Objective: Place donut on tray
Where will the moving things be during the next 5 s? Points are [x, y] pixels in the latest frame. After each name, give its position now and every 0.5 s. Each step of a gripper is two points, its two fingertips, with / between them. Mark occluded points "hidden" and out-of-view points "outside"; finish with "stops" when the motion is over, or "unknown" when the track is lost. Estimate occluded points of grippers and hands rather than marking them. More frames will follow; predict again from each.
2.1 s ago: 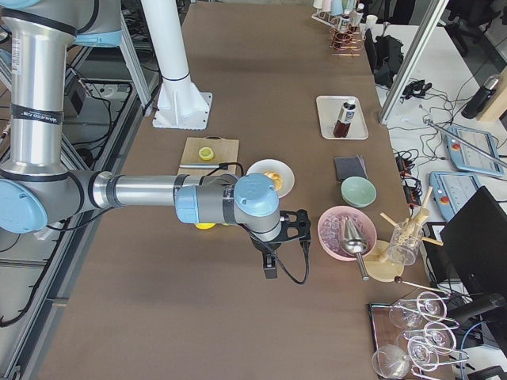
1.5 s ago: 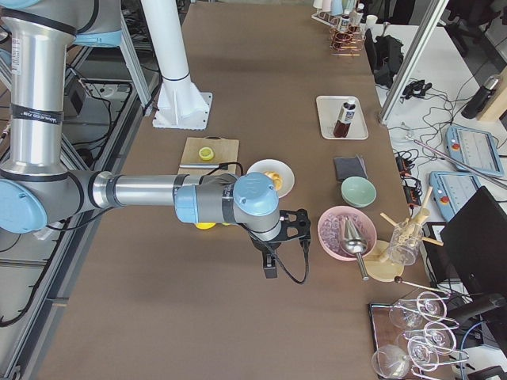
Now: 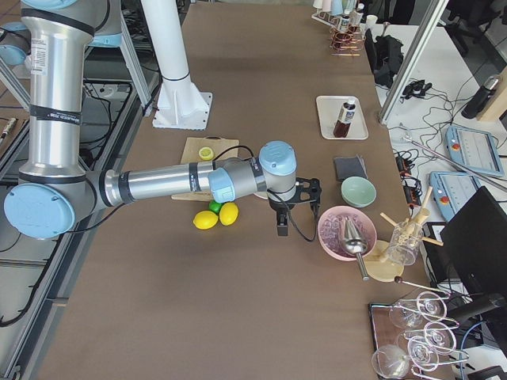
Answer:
white plate: [270, 178] [270, 178] [270, 178] [270, 178] [270, 178] [274, 171] [281, 155] [288, 128] [292, 95] [291, 92] [290, 89]
golden donut: hidden hidden [271, 180] hidden hidden hidden hidden hidden [291, 97] [290, 94] [288, 91]
left gripper: [283, 235]/[281, 226] [281, 222]/[280, 213] [280, 208]/[279, 200] [278, 205]/[277, 198] [276, 203]/[275, 197] [277, 194]/[277, 188] [280, 177]/[279, 172] [282, 147]/[281, 143] [280, 109]/[281, 105] [278, 106]/[280, 102] [277, 103]/[278, 99]
right gripper: outside outside outside outside outside outside outside [290, 42]/[291, 38] [283, 67]/[283, 63] [284, 69]/[284, 65] [285, 71]/[285, 67]

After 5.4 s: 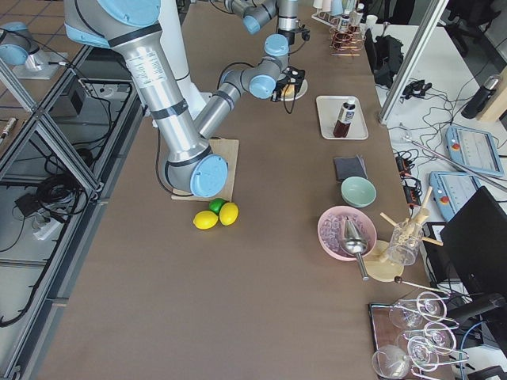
white plate: [288, 86] [294, 83] [300, 80] [313, 85] [330, 95] [339, 102] [338, 106] stops
golden donut: [287, 89] [292, 86] [297, 83] [310, 88] [328, 98] [337, 105] [336, 109] stops
left gripper: [275, 101]/[276, 97] [278, 110]/[280, 105] [282, 120]/[283, 113] [294, 151]/[295, 143] [312, 197]/[312, 188] [321, 229]/[320, 220] [318, 247]/[317, 239] [315, 264]/[313, 255] [310, 278]/[308, 269] [304, 292]/[303, 283] [299, 307]/[297, 297]
right gripper: [286, 72]/[286, 69] [290, 69]/[290, 66] [295, 66]/[295, 64] [306, 72]/[306, 69] [322, 83]/[321, 81] [330, 91]/[329, 88] [330, 95]/[329, 92] [325, 90]/[324, 86] [310, 67]/[310, 63] [295, 43]/[295, 38] [282, 15]/[282, 11]

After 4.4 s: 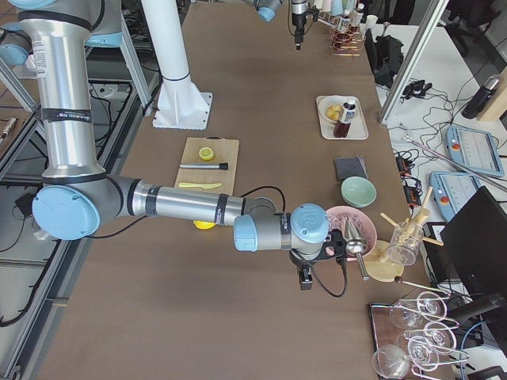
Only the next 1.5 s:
left gripper: [306, 289]/[304, 279] [300, 303]/[298, 294] [298, 309]/[296, 299] [296, 311]/[295, 301]
right gripper: [299, 50]/[299, 45] [285, 22]/[285, 18] outside outside

